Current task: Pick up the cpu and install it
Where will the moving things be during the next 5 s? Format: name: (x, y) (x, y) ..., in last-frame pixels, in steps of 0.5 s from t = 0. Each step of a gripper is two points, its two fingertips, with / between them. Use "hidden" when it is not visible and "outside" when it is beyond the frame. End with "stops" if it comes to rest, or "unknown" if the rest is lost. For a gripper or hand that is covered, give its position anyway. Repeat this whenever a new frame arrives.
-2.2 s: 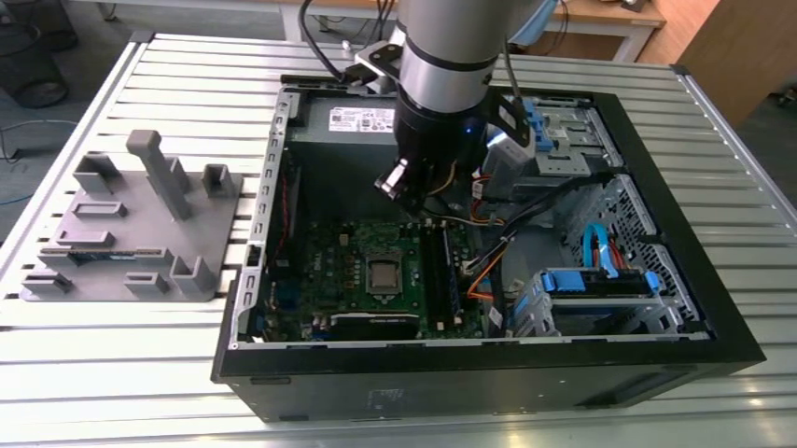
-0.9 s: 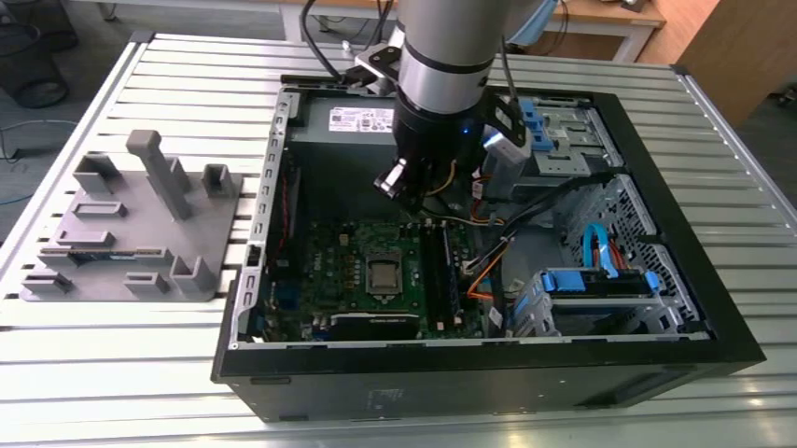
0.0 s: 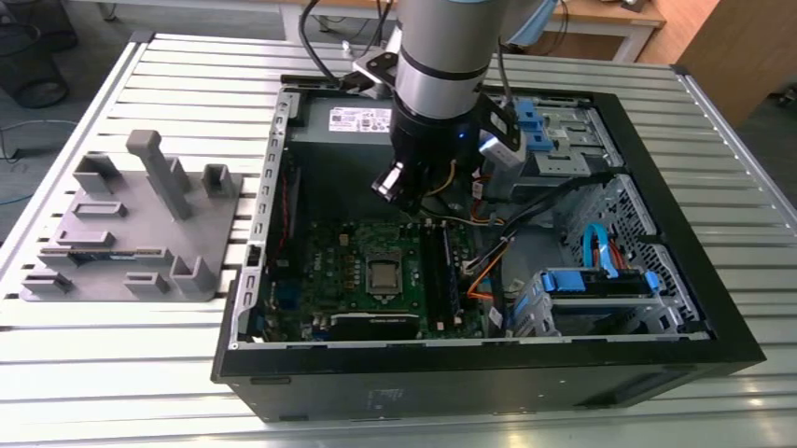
gripper: (416, 225)/(415, 225) (415, 226)/(415, 226) (415, 229)/(415, 230) (416, 234)/(416, 234) (416, 238)/(416, 239) (417, 243)/(416, 243) (417, 247)/(416, 247) (417, 247)/(416, 247) (416, 249)/(416, 249) stops

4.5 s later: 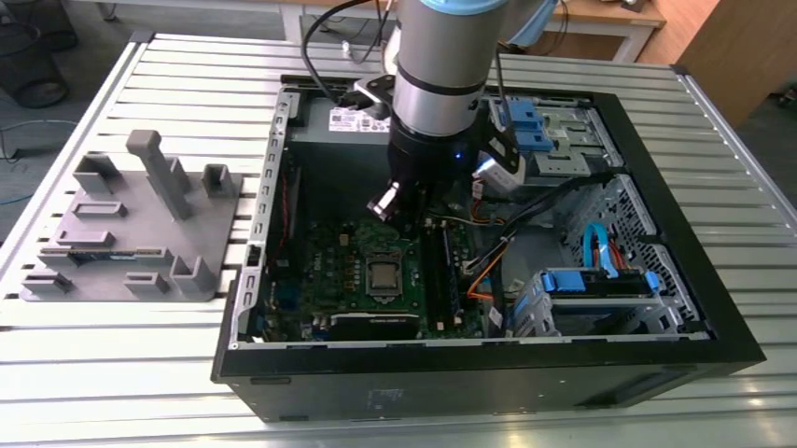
gripper: (416, 252)/(416, 252) (416, 254)/(415, 255) (415, 256)/(415, 257) (415, 259)/(414, 259) (414, 259)/(414, 260) (414, 260)/(414, 260) (415, 263)/(414, 263) (415, 266)/(415, 266) (415, 269)/(415, 269) stops

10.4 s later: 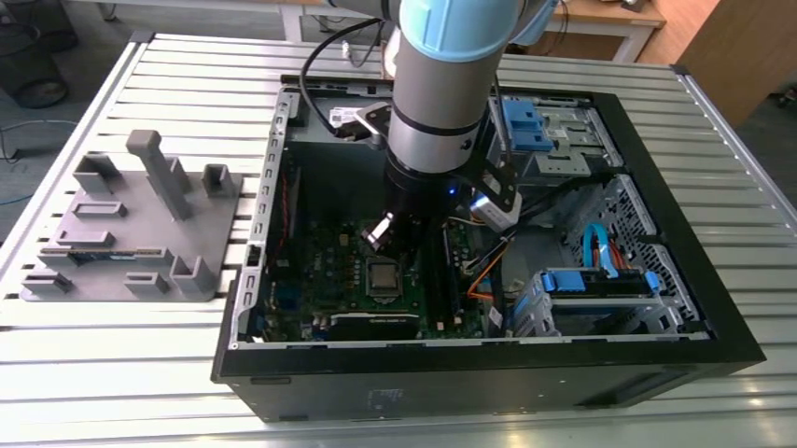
gripper: (415, 279)/(414, 280) (415, 280)/(414, 280) (415, 281)/(414, 281) (415, 281)/(414, 281) (415, 282)/(415, 283) (415, 284)/(415, 284) (415, 286)/(415, 287) (416, 289)/(415, 289) (417, 292)/(416, 292) stops

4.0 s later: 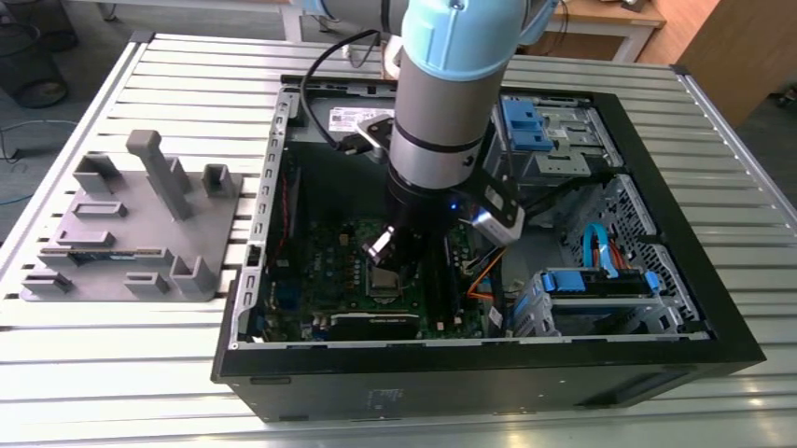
gripper: (417, 292)/(416, 292) (417, 295)/(416, 295) (417, 298)/(417, 298) (417, 301)/(417, 301) (418, 302)/(418, 303) (418, 305)/(418, 306) (419, 308)/(419, 308) stops

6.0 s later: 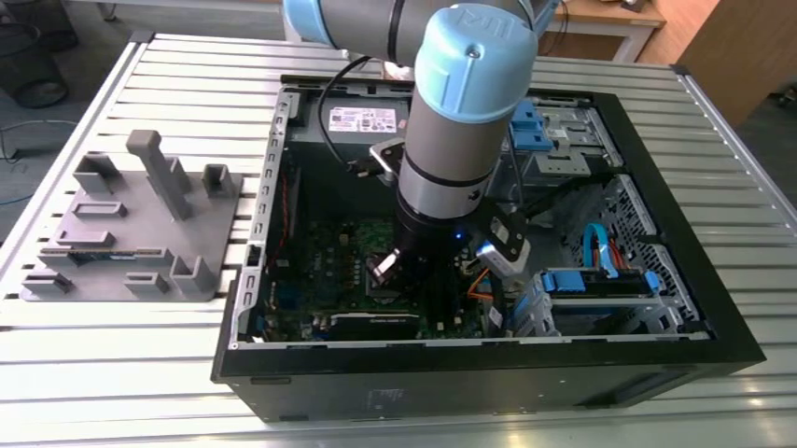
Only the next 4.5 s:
gripper: (423, 311)/(423, 311) (424, 307)/(424, 307) (425, 301)/(424, 302) (425, 300)/(425, 300) (420, 300)/(420, 300) (416, 298)/(415, 299) (409, 297)/(409, 297) (403, 296)/(403, 296) stops

